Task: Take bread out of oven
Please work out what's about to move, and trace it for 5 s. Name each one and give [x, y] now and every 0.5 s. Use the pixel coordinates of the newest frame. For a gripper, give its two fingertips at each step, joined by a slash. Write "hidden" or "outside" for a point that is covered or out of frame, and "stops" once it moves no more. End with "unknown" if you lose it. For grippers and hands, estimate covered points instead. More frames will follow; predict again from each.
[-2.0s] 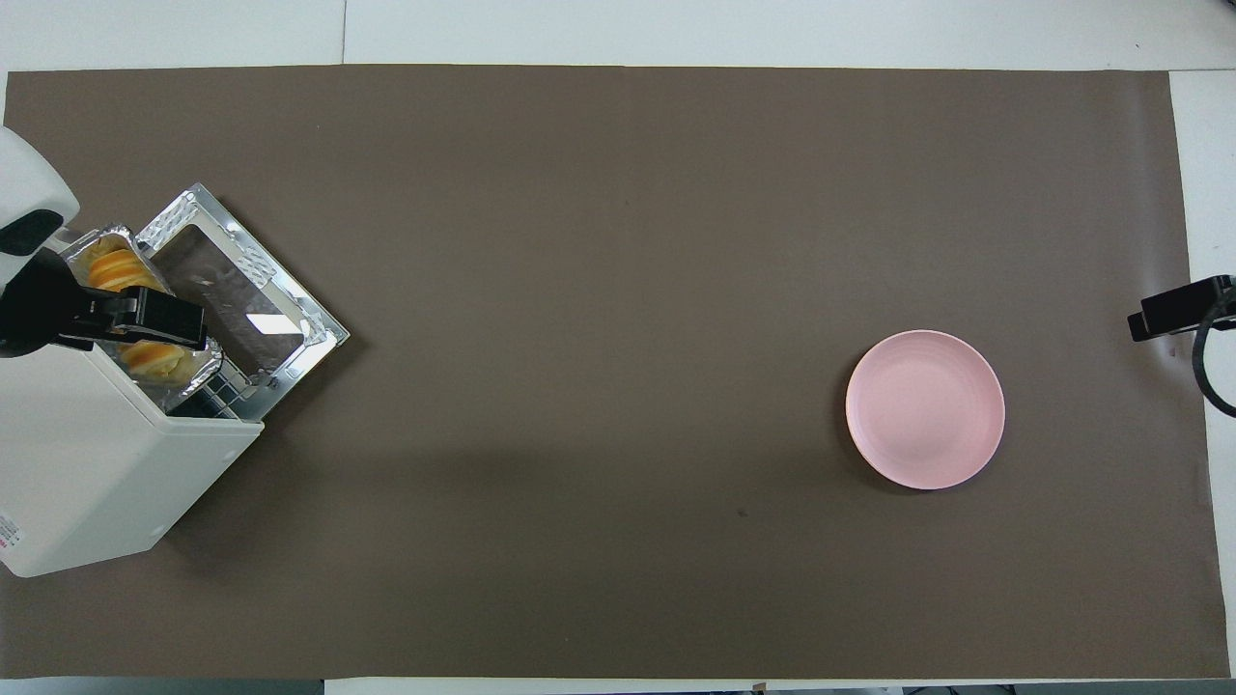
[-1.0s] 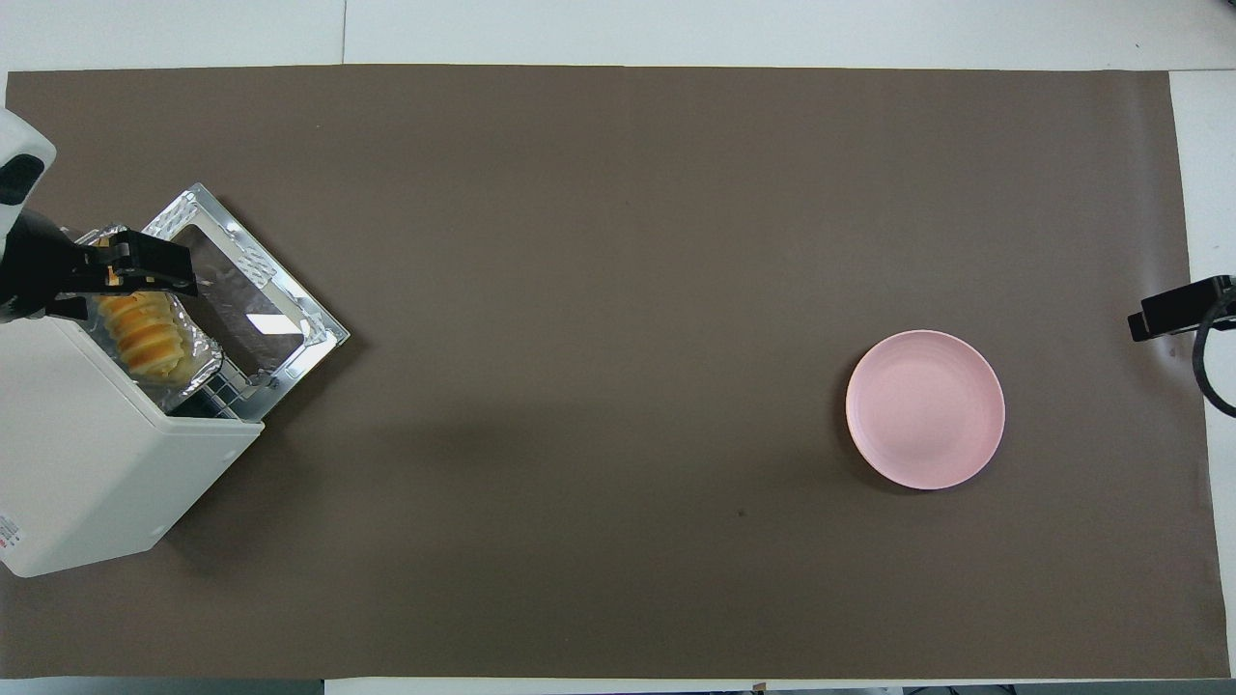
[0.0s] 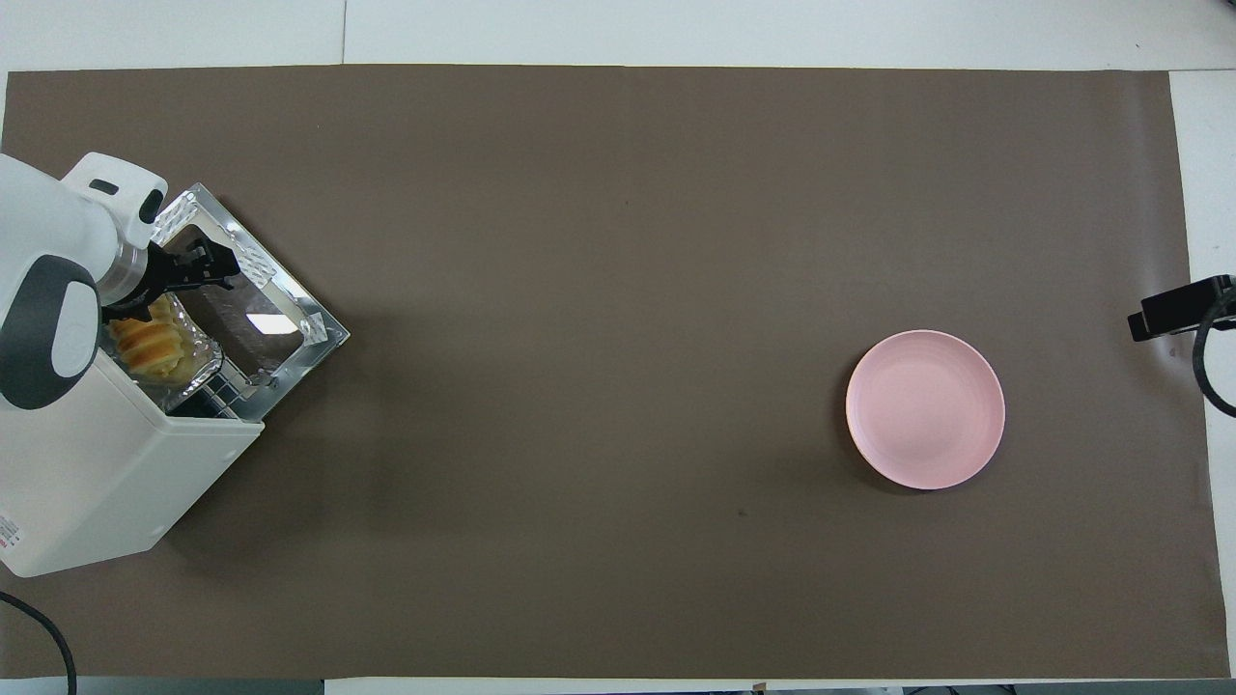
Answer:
aluminium foil tray: [139, 319] [150, 315] [217, 287] [441, 299] [560, 316] [556, 330] stops
golden ridged bread: [139, 317] [148, 313] [221, 274] [455, 286] [578, 303] [570, 318] stops
robot's left gripper: [219, 278]/[143, 309] [220, 300]/[186, 316] [267, 284]/[266, 284] [524, 274]/[522, 274] [607, 349]/[606, 349] [604, 344]/[597, 345] [563, 281]/[497, 297] [338, 287]/[240, 318] [175, 368]/[55, 390] [162, 375]/[46, 390] [186, 368]/[76, 382]
robot's right gripper: outside/[1143, 326] outside/[1143, 326] outside/[1143, 326] outside/[1143, 326] outside/[1143, 326] outside/[1143, 326] outside/[1151, 335] [1223, 330]/[1117, 344] [938, 320]/[845, 322] [691, 335]/[616, 323] [652, 343]/[584, 333]

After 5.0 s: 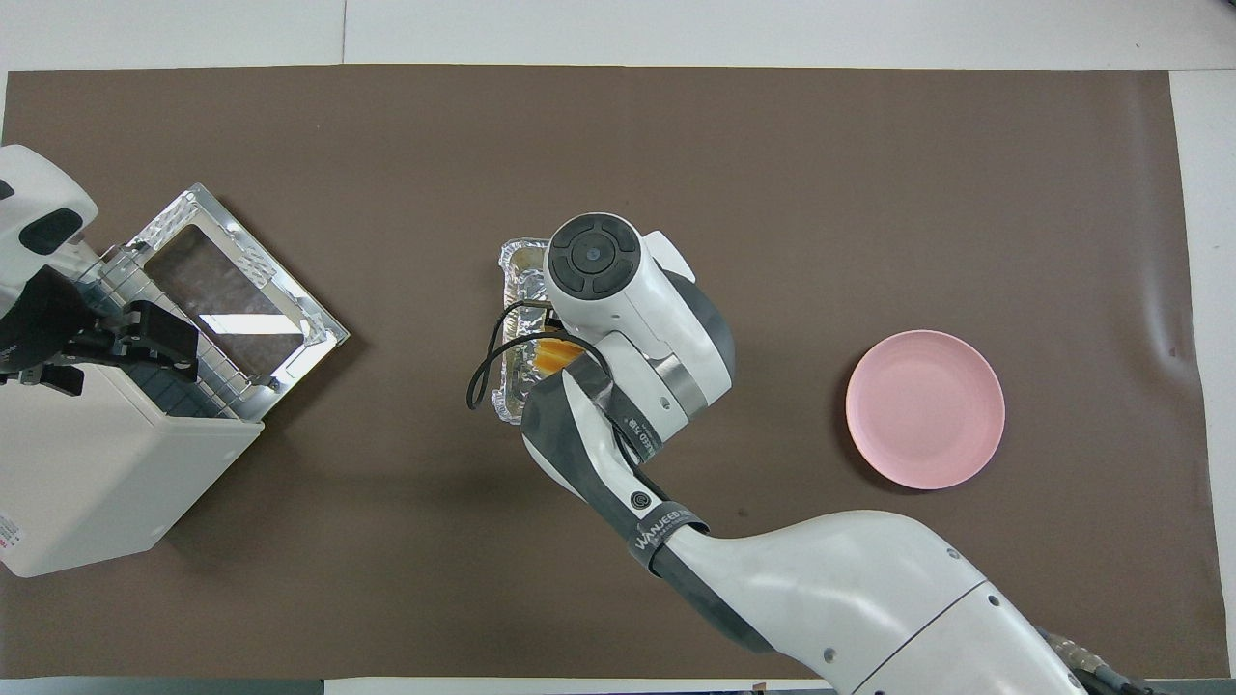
aluminium foil tray: [556, 332] [556, 332] [565, 332] [614, 297] [729, 238] [835, 215] [857, 216] [870, 214] stops
golden ridged bread: [570, 320] [573, 322] [577, 321] [625, 283] [740, 224] [841, 203] [860, 203] stops
robot's right gripper: [652, 344]/[584, 333] [644, 345]/[595, 338] [620, 341]/[618, 341] [647, 321]/[646, 321] [799, 231]/[798, 231] [892, 214]/[891, 214] [924, 209]/[922, 209] [927, 215]/[911, 218] [975, 206]/[907, 227] [919, 205]/[849, 218] [911, 208]/[843, 218]

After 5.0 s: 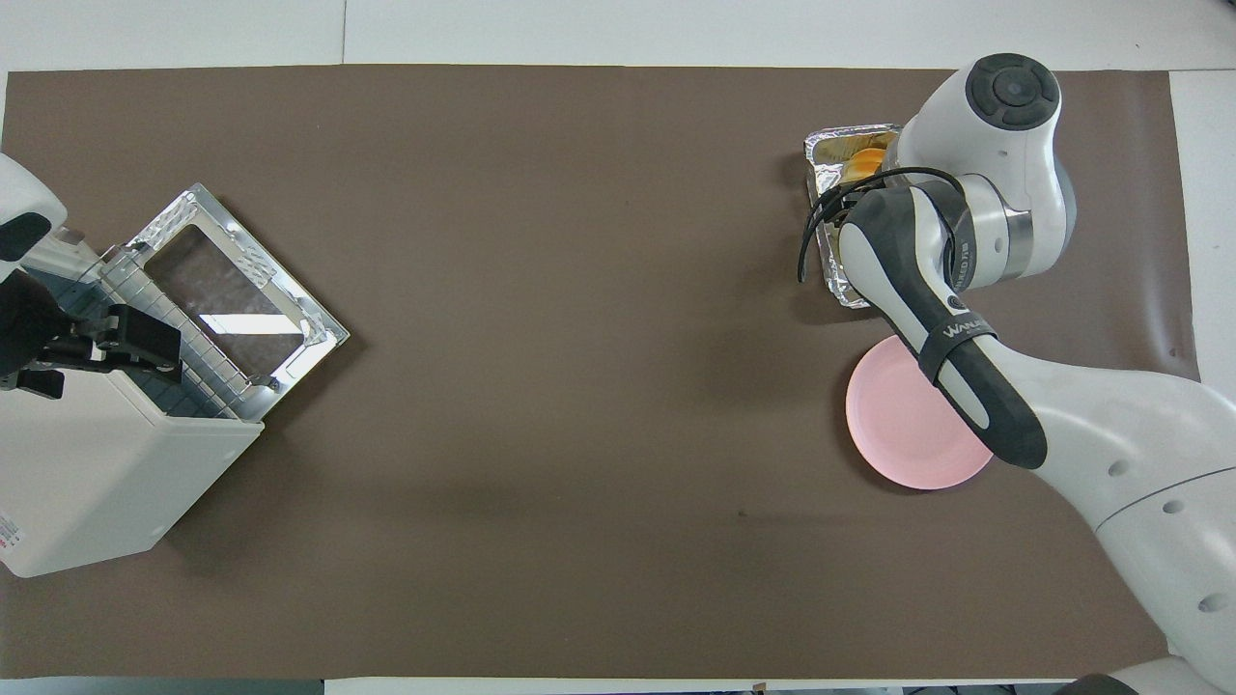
golden ridged bread: [867, 205] [867, 205] [865, 205] [880, 208] [903, 245] [922, 336] [920, 405] stops
robot's right gripper: [911, 208]/[843, 218] [905, 205]/[841, 212] [877, 209]/[859, 210] [879, 218]/[873, 219] [914, 243]/[907, 243] [932, 343]/[925, 344] [921, 417]/[915, 417] [925, 409]/[919, 410] [958, 403]/[909, 408] [1038, 346]/[953, 358] [1184, 356]/[1085, 371]

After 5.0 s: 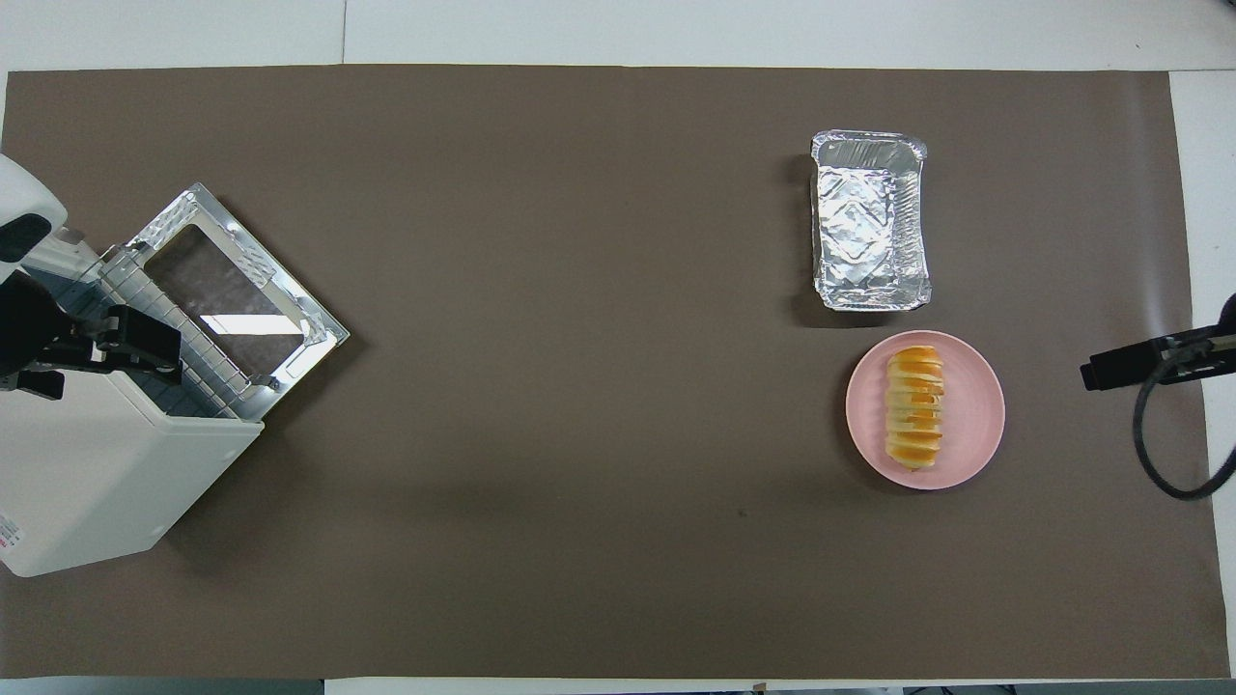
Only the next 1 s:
robot's right gripper: [1193, 358]/[1093, 374] outside/[1152, 387] outside/[1141, 347]

